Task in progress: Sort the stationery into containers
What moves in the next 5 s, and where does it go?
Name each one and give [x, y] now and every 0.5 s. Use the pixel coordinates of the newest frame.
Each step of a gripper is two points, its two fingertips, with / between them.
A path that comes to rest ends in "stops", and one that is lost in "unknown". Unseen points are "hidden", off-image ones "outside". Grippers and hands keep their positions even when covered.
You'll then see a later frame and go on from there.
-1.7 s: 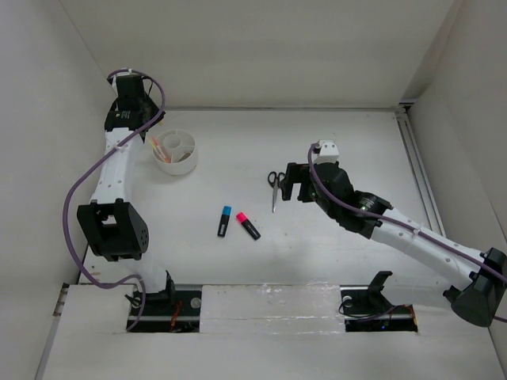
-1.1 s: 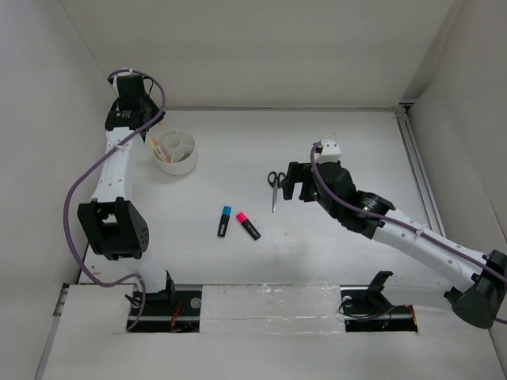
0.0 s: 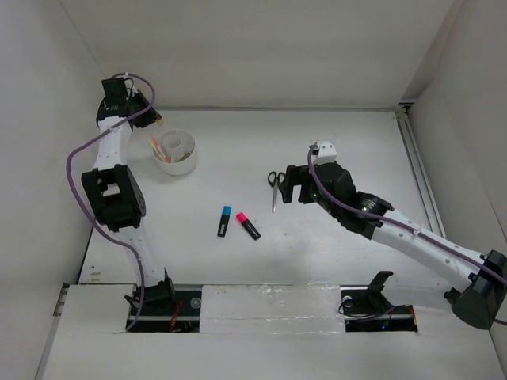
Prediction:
small yellow eraser: [159, 122] [161, 129] [162, 133] [162, 134] hidden hidden hidden hidden hidden hidden hidden
pink-capped black highlighter: [248, 226] [248, 226] [248, 226] [248, 226] [248, 226] [248, 226] [248, 226] [248, 226] hidden hidden [208, 189]
robot's left gripper: [158, 118]/[160, 116] [158, 115]/[160, 114] [160, 130]/[162, 129] [160, 130]/[163, 129] [160, 131]/[164, 128] [147, 124]/[170, 111] [122, 116]/[150, 100] [126, 158]/[153, 141] [137, 163]/[163, 149] [178, 186]/[197, 176] [183, 186]/[200, 177]
robot's right gripper: [280, 185]/[308, 180] [280, 188]/[307, 183] [280, 190]/[307, 184] [280, 188]/[306, 183] [280, 188]/[306, 183] [268, 200]/[293, 191] [252, 228]/[274, 213] [245, 230]/[263, 218] [246, 226]/[252, 222] [225, 199]/[231, 195] [200, 194]/[206, 190]

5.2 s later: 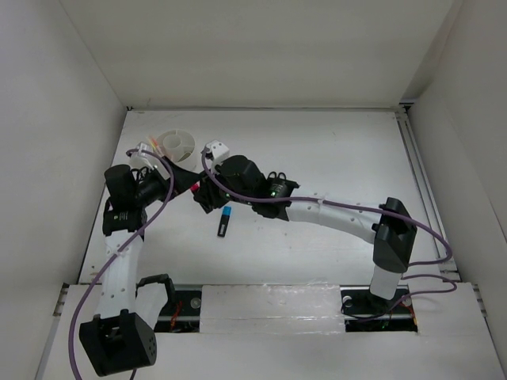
pink-capped black highlighter: [204, 196] [196, 186] [181, 145] [175, 116] [181, 126] [179, 131] [179, 136] [190, 144] [202, 149] [197, 147] [190, 137]
robot's left gripper: [185, 183]/[199, 175] [192, 173]/[194, 172] [166, 123]/[168, 121] [174, 101]/[177, 99] [174, 107]/[177, 106] [171, 113]/[174, 112] [171, 119]/[174, 118] [186, 126]/[189, 125] [199, 135]/[202, 134] [196, 135]/[199, 134] [179, 112]/[182, 111]
robot's right gripper: [196, 196]/[202, 191] [185, 195]/[206, 183] [233, 180]/[260, 170] [274, 200]/[302, 193] [279, 205]/[307, 199] [279, 204]/[307, 198] [279, 204]/[307, 198] [279, 205]/[306, 199] [279, 204]/[306, 198] [278, 205]/[306, 198] [275, 207]/[302, 199]

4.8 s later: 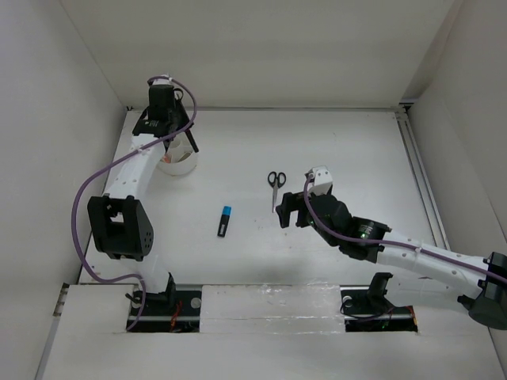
pink-capped black highlighter: [191, 139] [188, 133] [184, 127] [184, 129] [186, 136] [186, 139] [185, 139] [185, 139] [185, 139] hidden hidden
blue-capped black highlighter: [224, 221] [224, 221] [224, 221] [224, 221] [224, 221] [224, 221] [224, 221] hidden hidden [231, 172] hidden
robot's left gripper: [184, 121]/[187, 120] [180, 110]/[183, 109] [175, 110]/[178, 109] [174, 112]/[177, 111] [176, 117]/[180, 116] [167, 120]/[191, 110] [140, 87]/[169, 68] [148, 155]/[176, 138] [153, 151]/[180, 135] [203, 161]/[224, 153] [215, 160]/[231, 153]
robot's right gripper: [277, 206]/[304, 199] [274, 208]/[301, 200] [270, 210]/[296, 202] [270, 211]/[296, 202] [270, 210]/[296, 201] [269, 211]/[294, 202] [223, 210]/[251, 208] [217, 223]/[241, 221] [227, 223]/[233, 223] [230, 189]/[236, 187] [220, 168]/[226, 165]

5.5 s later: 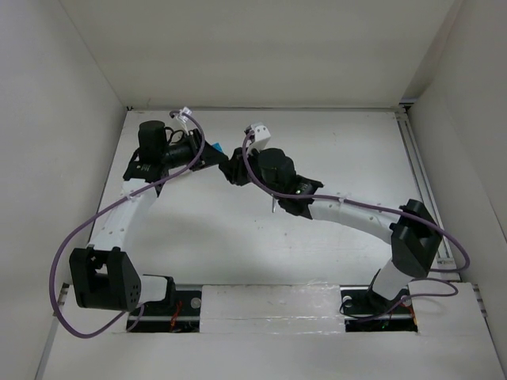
blue-capped black highlighter: [224, 158] [207, 141] [190, 121] hidden [187, 135] stops
robot's left gripper: [224, 157]/[226, 156] [209, 147]/[212, 146] [187, 108]/[190, 106] [176, 116]/[179, 115] [178, 119]/[181, 118] [180, 128]/[183, 126] [169, 128]/[193, 116] [152, 84]/[182, 70] [169, 159]/[198, 150] [173, 160]/[201, 153] [177, 160]/[204, 154]
robot's right gripper: [221, 164]/[227, 162] [220, 176]/[244, 166] [243, 204]/[267, 195] [249, 215]/[272, 205] [250, 216]/[273, 206] [252, 215]/[275, 205] [254, 217]/[277, 208] [256, 188]/[282, 187] [293, 167]/[313, 170] [285, 178]/[303, 178] [290, 178]/[290, 178]

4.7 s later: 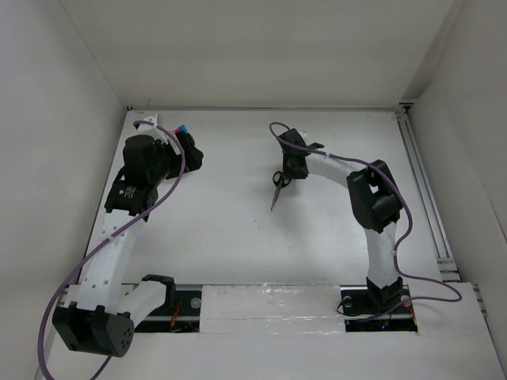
black-handled scissors: [279, 188] [276, 191] [244, 181] [228, 181] [215, 178] [192, 144] [169, 126] [171, 132] [174, 136] [178, 137] [179, 138]
robot's left gripper: [173, 160]/[201, 153] [196, 165]/[220, 163] [211, 166]/[230, 168] [220, 168]/[234, 170] [227, 170]/[228, 170] [181, 117]/[184, 116] [149, 98]/[151, 97] [143, 105]/[145, 104] [150, 111]/[152, 110] [146, 119]/[167, 108] [118, 59]/[147, 37]
robot's right gripper: [289, 177]/[296, 177] [287, 179]/[287, 179] [247, 161]/[247, 161] [235, 163]/[235, 163] [224, 165]/[238, 159] [249, 173]/[275, 163] [262, 207]/[284, 195] [259, 214]/[281, 201] [258, 214]/[279, 201] [257, 214]/[279, 201] [264, 199]/[289, 189]

